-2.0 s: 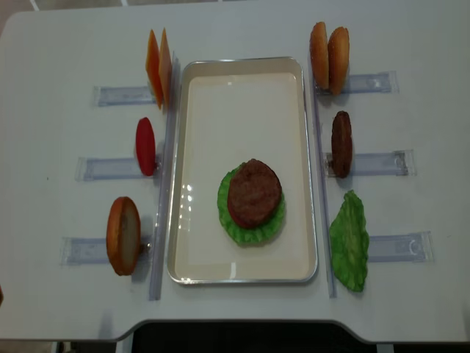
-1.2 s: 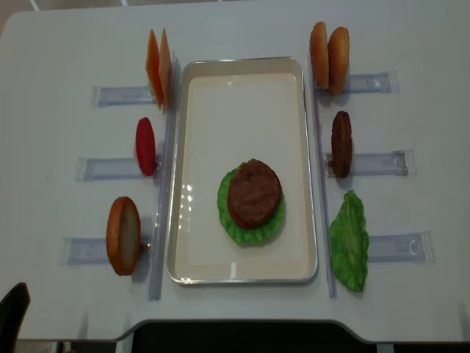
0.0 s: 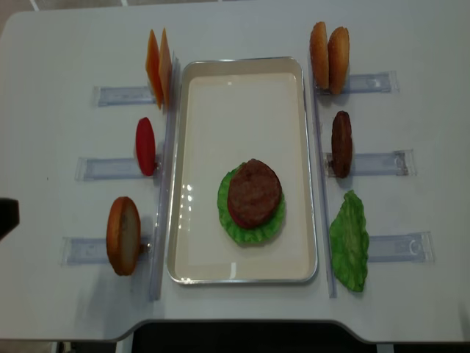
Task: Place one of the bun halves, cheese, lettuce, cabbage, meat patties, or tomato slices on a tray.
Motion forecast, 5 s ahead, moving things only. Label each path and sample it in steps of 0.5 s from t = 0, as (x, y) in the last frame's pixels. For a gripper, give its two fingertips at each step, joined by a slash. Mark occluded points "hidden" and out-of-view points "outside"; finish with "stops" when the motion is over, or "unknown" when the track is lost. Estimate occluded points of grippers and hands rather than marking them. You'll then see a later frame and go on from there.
black left gripper: (0, 202)/(17, 201) (2, 129)/(34, 125) (12, 54)/(58, 50) (38, 19)/(79, 13) outside (105, 10)/(141, 7) (133, 32)/(168, 31) (150, 49)/(183, 48) (152, 47)/(184, 45) (157, 57)/(188, 55) (159, 65)/(186, 64)

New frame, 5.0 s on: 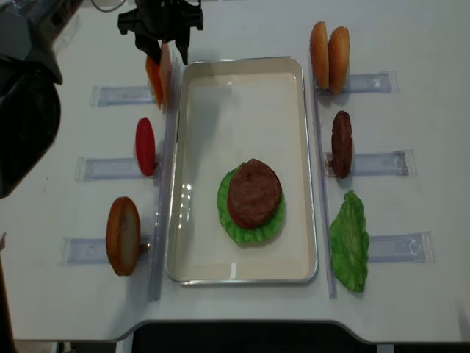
orange cheese slice: (165, 69) (165, 69) (167, 60) (168, 50) (162, 51) (156, 53) (162, 102) (212, 132) (263, 164) (260, 188) (258, 185)
black left gripper: (159, 65)/(186, 65) (161, 65)/(173, 66) (163, 56)/(169, 56) (162, 44)/(167, 44) (155, 44)/(160, 43) (148, 46)/(152, 45) (154, 98)/(158, 97) (202, 129)/(206, 128) (254, 165)/(257, 163) (251, 189)/(254, 186) (248, 186)/(251, 184)

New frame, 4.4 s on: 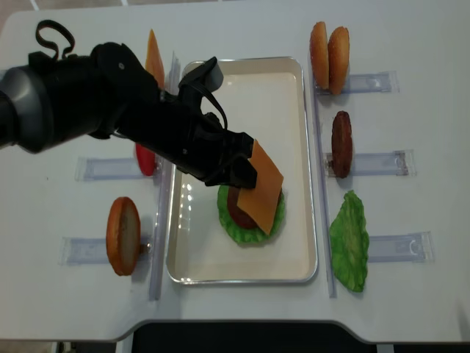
orange cheese slice: (261, 188) (259, 185) (257, 182) (255, 180) (253, 184) (251, 188) stops
black left gripper: (251, 189)/(255, 187) (248, 187)/(252, 185) (245, 185)/(249, 182) (242, 182)/(245, 180) (240, 188)/(245, 186) (238, 195)/(244, 193) (219, 192)/(232, 193) (174, 176)/(203, 185) (138, 156)/(173, 164) (76, 124)/(113, 125) (0, 109)/(33, 112)

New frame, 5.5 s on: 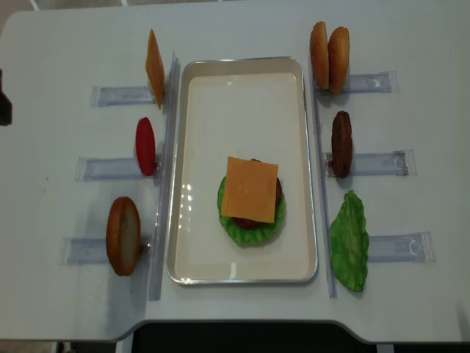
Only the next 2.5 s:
black left gripper: (0, 125)/(10, 124) (0, 228)/(8, 226) (15, 282)/(21, 281) (24, 287)/(30, 287) stops

